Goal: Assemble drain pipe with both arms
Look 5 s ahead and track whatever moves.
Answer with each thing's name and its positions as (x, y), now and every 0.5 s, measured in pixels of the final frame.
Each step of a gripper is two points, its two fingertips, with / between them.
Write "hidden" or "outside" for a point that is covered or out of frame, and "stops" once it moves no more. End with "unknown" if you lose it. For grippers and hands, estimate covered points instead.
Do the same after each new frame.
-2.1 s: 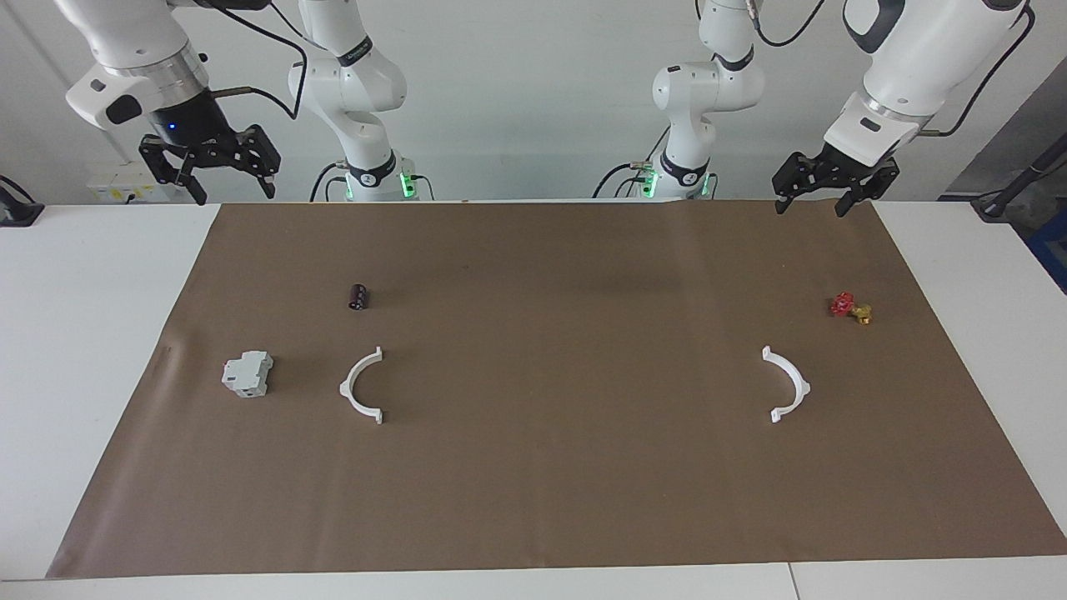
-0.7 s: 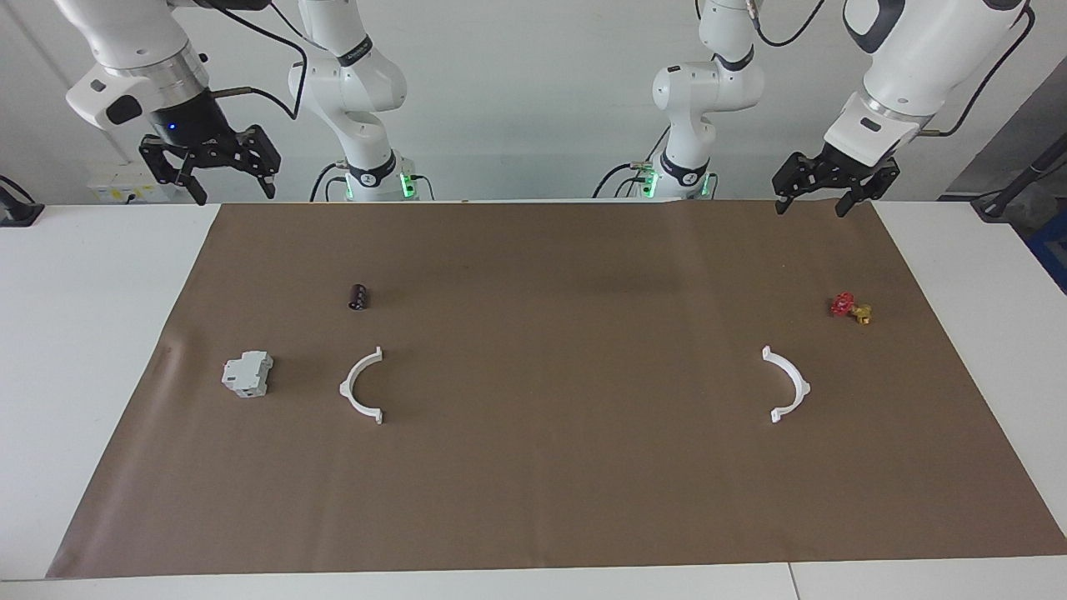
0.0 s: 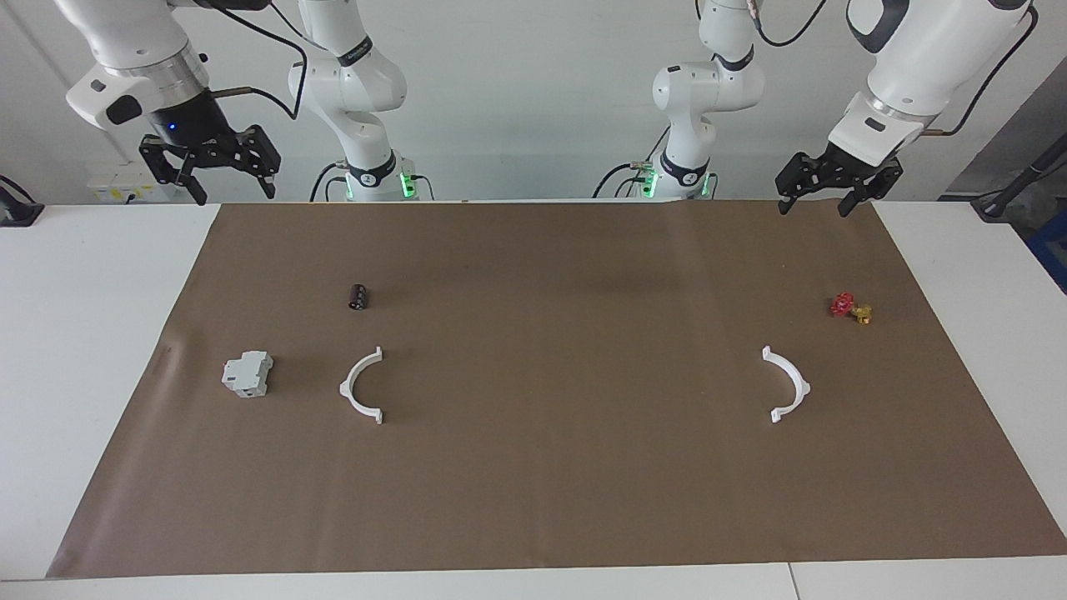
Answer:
robot's right gripper: (205, 200)/(268, 194) (205, 200)/(268, 194) (207, 202)/(270, 196) (215, 214)/(277, 209) (255, 263)/(313, 257) (292, 314)/(346, 307) (315, 360)/(367, 351) (334, 380)/(382, 368) (322, 391)/(370, 375) (326, 395)/(373, 379) (331, 400)/(377, 385)

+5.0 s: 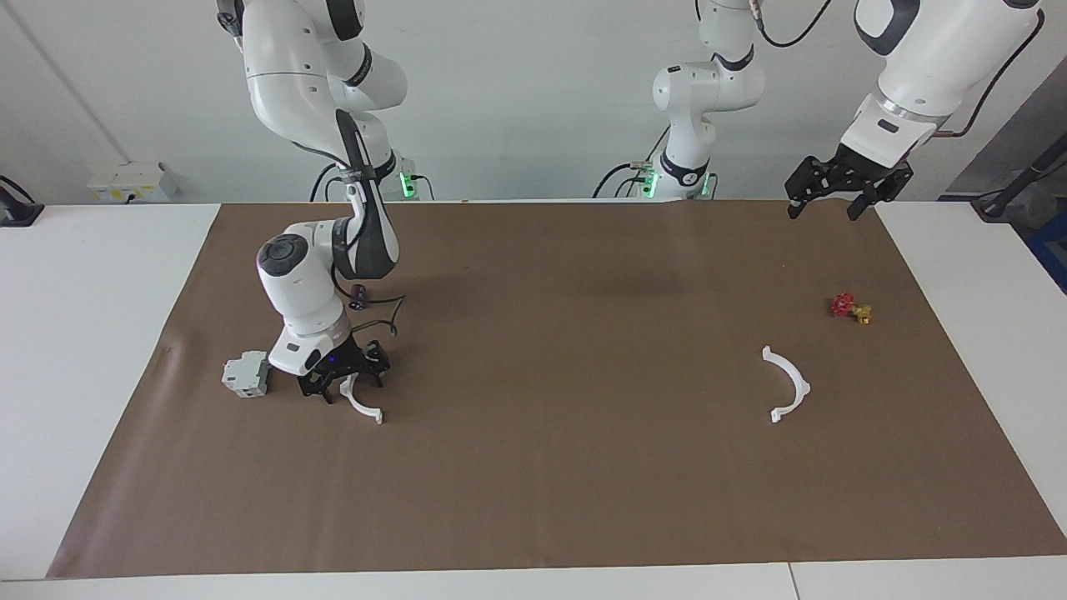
white half-ring pipe clamp: (360, 385) (360, 385) (360, 385) (361, 384) (364, 380) (379, 374) (438, 368) (480, 366) (494, 373) (498, 373) (508, 373)
robot's right gripper: (331, 400)/(377, 385) (330, 397)/(376, 382) (329, 395)/(375, 380) (335, 395)/(371, 383) (345, 393)/(355, 390) (360, 386)/(370, 383) (423, 373)/(434, 371) (463, 374)/(473, 373) (476, 380)/(486, 379) (481, 379)/(491, 378) (489, 379)/(499, 378)

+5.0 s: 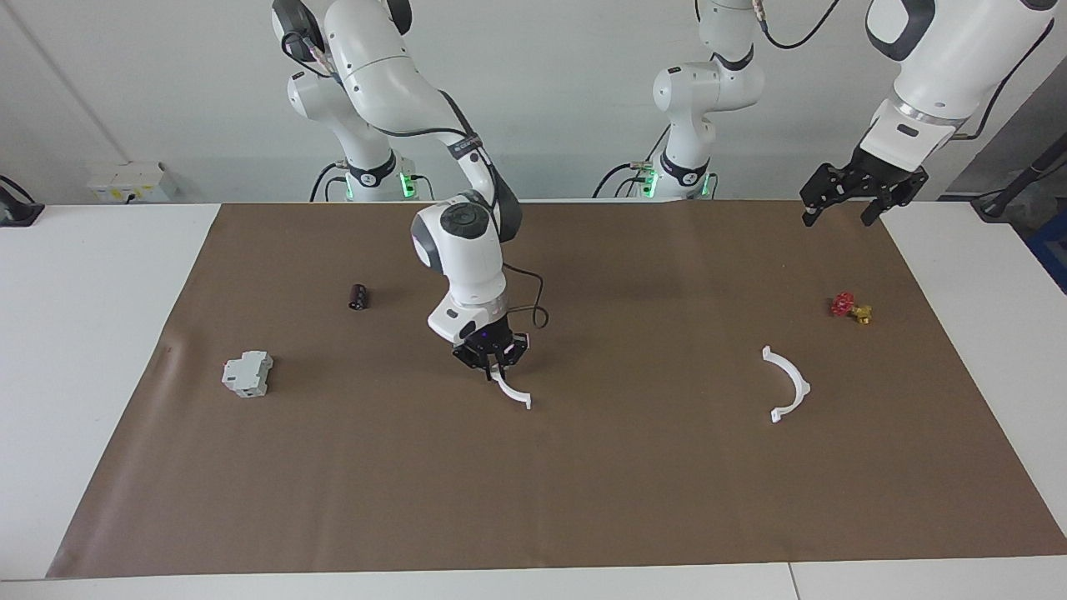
white half-ring pipe clamp: (789, 383) (789, 383) (789, 383) (789, 383) (789, 383) (789, 383) (788, 385) (769, 392) (701, 384) (643, 374) (615, 368)
robot's left gripper: (811, 221)/(866, 219) (817, 228)/(872, 226) (824, 270)/(876, 266) (821, 331)/(869, 325) (804, 375)/(849, 370) (791, 394)/(832, 390) (792, 394)/(817, 391) (796, 396)/(806, 395) (720, 389)/(730, 389) (657, 377)/(668, 377) (628, 369)/(638, 369)
robot's right gripper: (490, 378)/(500, 378) (497, 381)/(507, 380) (497, 381)/(507, 381) (481, 380)/(520, 378) (474, 381)/(520, 378) (465, 366)/(512, 365) (415, 340)/(467, 337) (308, 328)/(365, 317) (251, 283)/(313, 275) (232, 268)/(294, 261) (222, 269)/(284, 261)

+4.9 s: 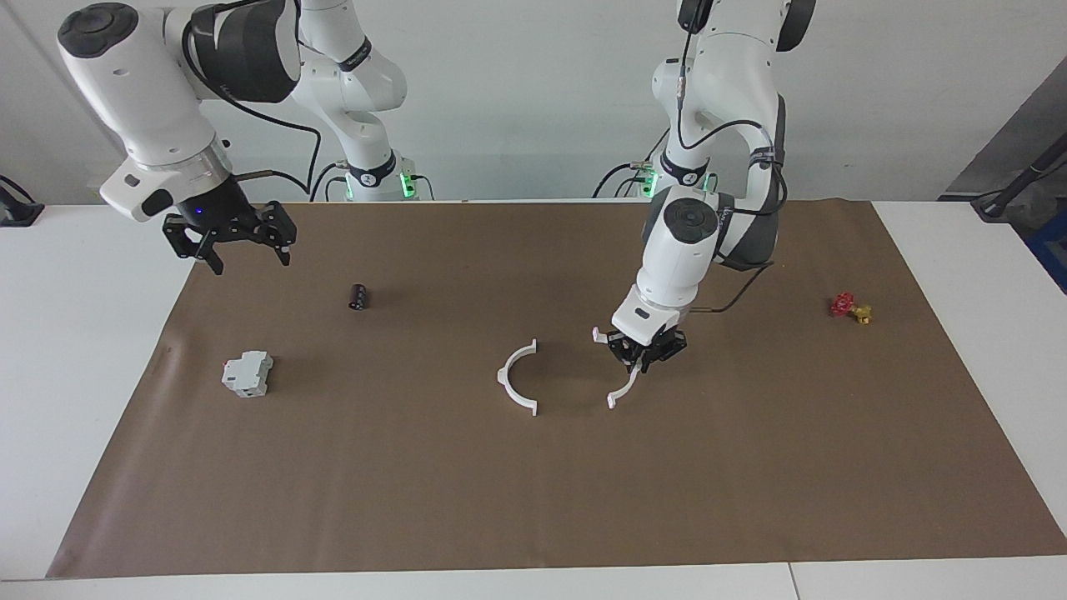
white half-ring pipe clamp: (619, 367) (602, 373) (579, 375) (567, 374) stops
robot's left gripper: (632, 370)/(642, 369) (616, 378)/(627, 378) (584, 383)/(595, 384) (573, 380)/(583, 381) stops

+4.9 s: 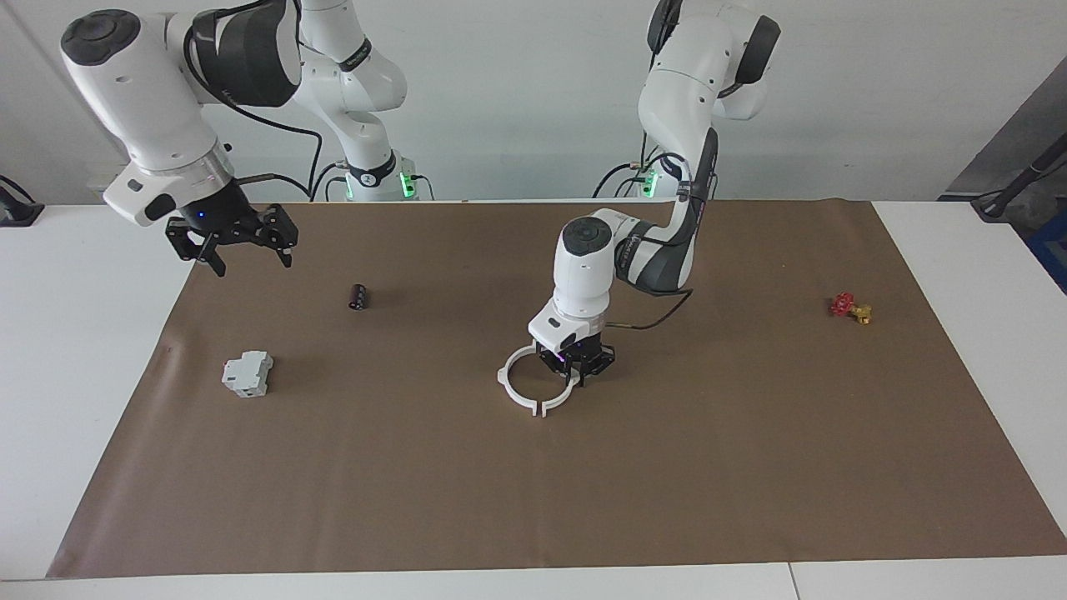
robot's left gripper: (570, 382)/(579, 383) (568, 384)/(578, 384) (568, 384)/(578, 384) (568, 384)/(578, 384) (567, 383)/(577, 384) (552, 377)/(596, 378) (555, 370)/(601, 370) (561, 362)/(608, 361) (590, 346)/(641, 347) (663, 329)/(717, 330) (718, 311)/(774, 314)

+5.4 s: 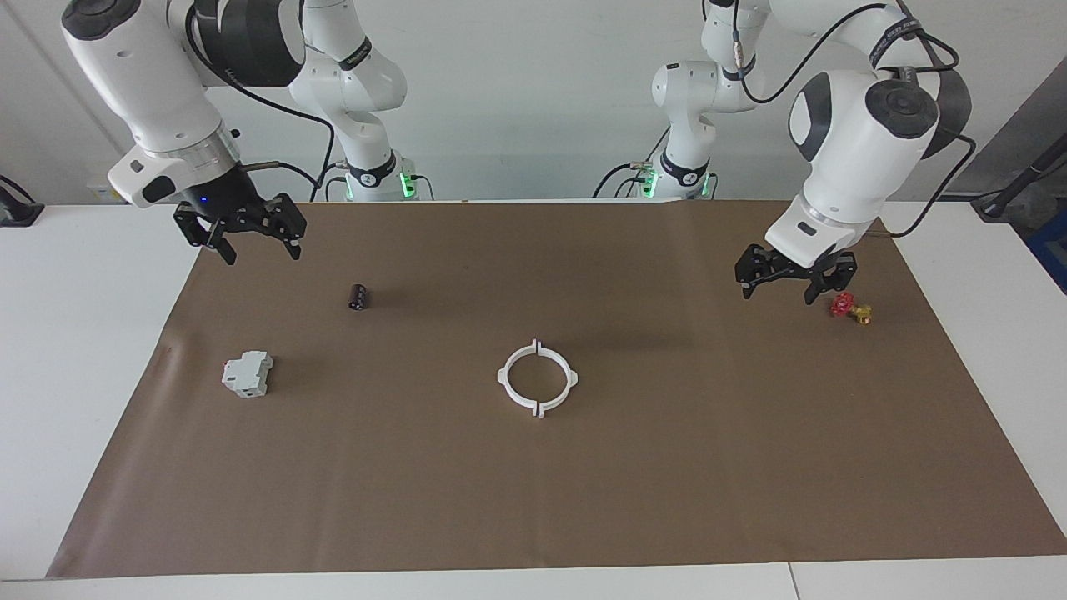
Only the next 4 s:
robot's left gripper: (748, 295)/(806, 299) (798, 252)/(857, 257) (804, 229)/(863, 234) (794, 229)/(853, 235) (793, 226)/(850, 230) (790, 224)/(847, 228) stops

